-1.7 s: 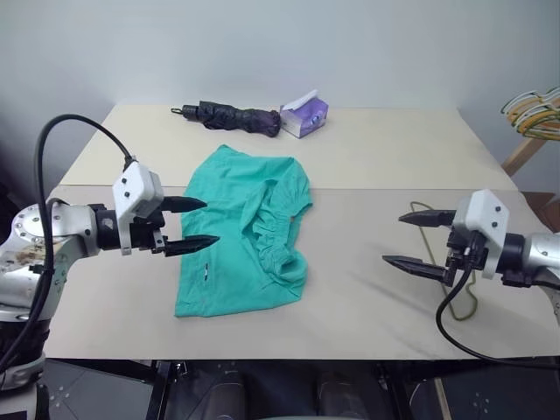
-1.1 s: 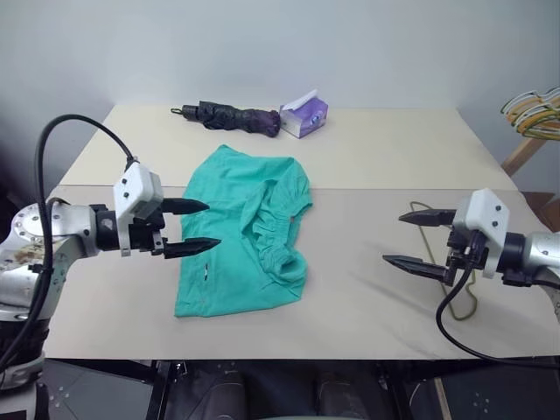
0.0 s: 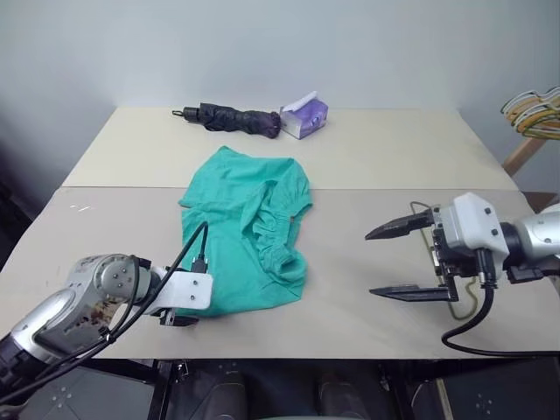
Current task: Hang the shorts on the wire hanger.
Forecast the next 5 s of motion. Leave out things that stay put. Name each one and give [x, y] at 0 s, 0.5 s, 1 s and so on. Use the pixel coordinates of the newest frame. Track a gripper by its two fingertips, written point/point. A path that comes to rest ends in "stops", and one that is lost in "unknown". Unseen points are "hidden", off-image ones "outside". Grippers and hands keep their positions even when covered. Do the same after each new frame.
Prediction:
teal shorts: [243, 234] [244, 228] [246, 223] [247, 219] [248, 219] [254, 221] [280, 228] [287, 157] [295, 85] [296, 118] [281, 182]
olive green wire hanger: [458, 258] [458, 258] [458, 258] [458, 258] [458, 258] [458, 257] [452, 251] [451, 251] [450, 250] [443, 247] [436, 245]
left gripper: [200, 290]/[199, 320] [199, 280]/[198, 295] [198, 266]/[197, 271] [198, 253]/[197, 258] [198, 254]/[197, 260] [196, 258]/[195, 264] [179, 280]/[178, 285] [178, 163]/[178, 166] [176, 47]/[177, 48] [191, 78]/[191, 83] [186, 214]/[187, 219]
right gripper: [365, 238]/[368, 291] [357, 235]/[359, 287] [317, 234]/[324, 281] [266, 234]/[281, 273] [271, 240]/[283, 267] [296, 253]/[299, 261] [371, 270]/[375, 277] [391, 169]/[393, 175] [412, 67]/[410, 72] [398, 107]/[397, 114] [375, 179]/[376, 185]

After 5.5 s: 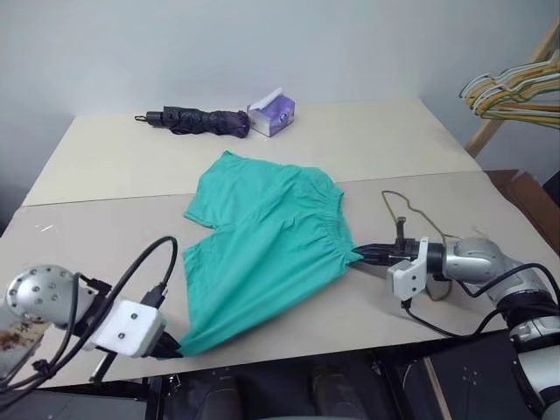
teal shorts: [266, 247] [267, 251] [268, 253] [272, 257] [273, 257] [273, 257] [265, 261] [251, 267] [241, 270] stops
olive green wire hanger: [429, 243] [431, 245] [434, 246] [439, 249] [441, 249] [458, 231] [413, 185] [362, 165] [347, 167] [337, 167] [327, 181]
left gripper: [182, 350]/[183, 355] [188, 317]/[185, 335] [191, 268]/[183, 299] [240, 202]/[240, 236] [275, 210]/[274, 241] [283, 210]/[282, 240] [276, 183]/[279, 208] [281, 186]/[285, 209] [288, 209]/[290, 224] [279, 213]/[279, 217] [266, 215]/[265, 219]
right gripper: [352, 250]/[354, 257] [368, 244]/[366, 263] [388, 236]/[381, 270] [443, 230]/[417, 256] [451, 265]/[439, 275] [459, 273]/[456, 277] [443, 211]/[441, 215] [413, 172]/[412, 176] [398, 171]/[397, 175] [395, 167]/[390, 187] [396, 165]/[380, 214]

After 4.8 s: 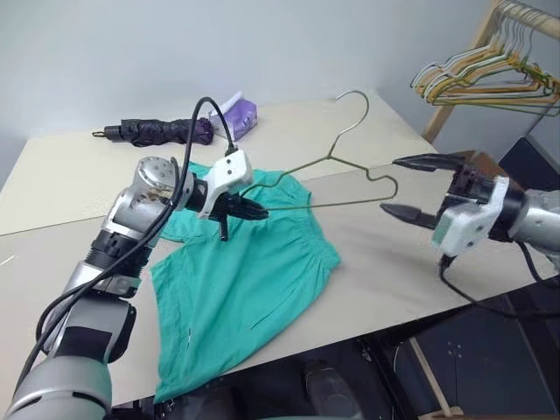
teal shorts: [239, 270] [243, 269] [248, 267] [252, 266] [255, 265] [259, 262] [264, 260] [268, 259] [272, 257] [275, 257] [278, 254]
olive green wire hanger: [326, 171] [330, 185] [335, 191] [346, 198] [393, 209] [417, 225] [405, 225] [394, 220] [383, 213] [376, 208] [372, 184]
left gripper: [269, 212]/[268, 216] [266, 216]/[266, 221] [267, 218]/[266, 223] [266, 212]/[265, 229] [255, 180]/[258, 217] [249, 188]/[253, 229] [248, 197]/[252, 238] [242, 199]/[247, 241] [238, 200]/[242, 243] [238, 199]/[242, 242] [235, 192]/[241, 234]
right gripper: [392, 162]/[380, 206] [390, 183]/[378, 220] [380, 212]/[374, 229] [382, 238]/[380, 243] [413, 266]/[412, 270] [419, 280]/[418, 283] [405, 276]/[405, 280] [396, 269]/[396, 273] [385, 261]/[385, 264] [379, 255]/[379, 259] [388, 235]/[388, 239]

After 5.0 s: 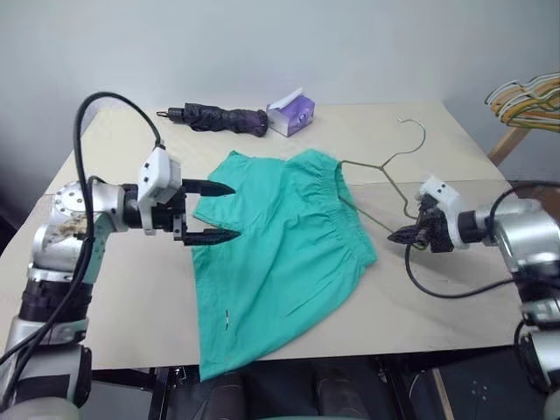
teal shorts: [278, 254] [271, 259] [266, 264] [261, 266] [259, 267] [256, 267] [255, 267] [254, 268] [255, 268] [280, 273] [288, 274]
olive green wire hanger: [372, 184] [335, 185] [323, 186] [316, 182] [313, 174] [306, 170] [306, 162] [306, 154] [306, 154] [300, 184] [300, 193]
left gripper: [235, 192]/[241, 234] [235, 151]/[238, 197] [253, 171]/[249, 213] [260, 188]/[259, 212] [257, 196]/[256, 210] [250, 206]/[249, 211] [251, 204]/[251, 210] [253, 203]/[252, 208] [253, 203]/[252, 208] [246, 218]/[245, 223] [246, 220]/[245, 225]
right gripper: [388, 235]/[388, 239] [378, 224]/[376, 228] [367, 230]/[365, 235] [366, 229]/[364, 236] [375, 219]/[371, 233] [393, 198]/[384, 226] [370, 221]/[355, 246] [347, 244]/[327, 267] [318, 258]/[314, 262] [351, 246]/[348, 250] [364, 244]/[362, 248]

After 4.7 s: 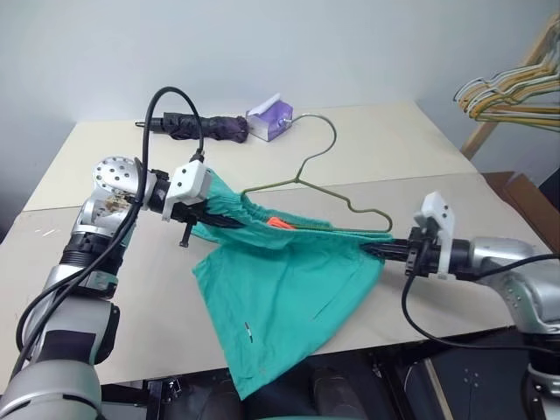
teal shorts: [286, 274] [290, 275] [293, 276] [293, 278] [297, 275] [305, 267] [316, 260] [327, 260] [328, 259] [335, 261] [348, 267]
olive green wire hanger: [299, 192] [301, 193] [303, 195] [299, 214] [298, 211] [303, 192] [312, 176] [322, 172] [321, 167] [344, 172] [387, 184]
left gripper: [246, 220]/[245, 226] [246, 219]/[245, 224] [247, 218]/[246, 223] [237, 218]/[237, 224] [236, 217]/[235, 222] [243, 211]/[242, 217] [253, 204]/[253, 209] [261, 202]/[261, 208] [261, 196]/[262, 209] [259, 163]/[265, 186] [257, 116]/[270, 147]
right gripper: [362, 244]/[360, 248] [366, 245]/[363, 248] [369, 245]/[367, 248] [371, 247]/[369, 250] [374, 235]/[371, 239] [387, 203]/[381, 221] [400, 173]/[389, 211] [378, 192]/[371, 213] [367, 208]/[364, 214] [380, 223]/[377, 228] [403, 242]/[400, 247]

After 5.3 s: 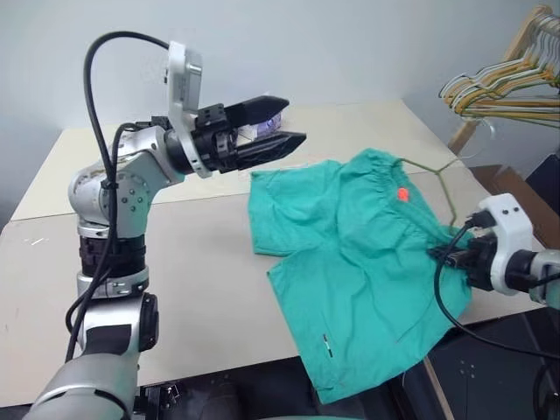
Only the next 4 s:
teal shorts: [361, 267] [425, 264] [494, 257] [510, 264] [510, 267] [507, 268] [499, 262] [512, 296] [525, 348]
olive green wire hanger: [429, 192] [473, 192] hidden hidden hidden hidden hidden hidden hidden
left gripper: [290, 102]/[306, 136] [295, 60]/[320, 94] [298, 56]/[323, 90] [296, 59]/[321, 94] [297, 63]/[321, 100] [297, 66]/[320, 105] [261, 116]/[283, 151] [231, 186]/[248, 227] [223, 200]/[242, 239]
right gripper: [430, 249]/[426, 252] [466, 247]/[464, 250] outside outside outside outside outside [388, 156]/[367, 187] [361, 177]/[347, 210]

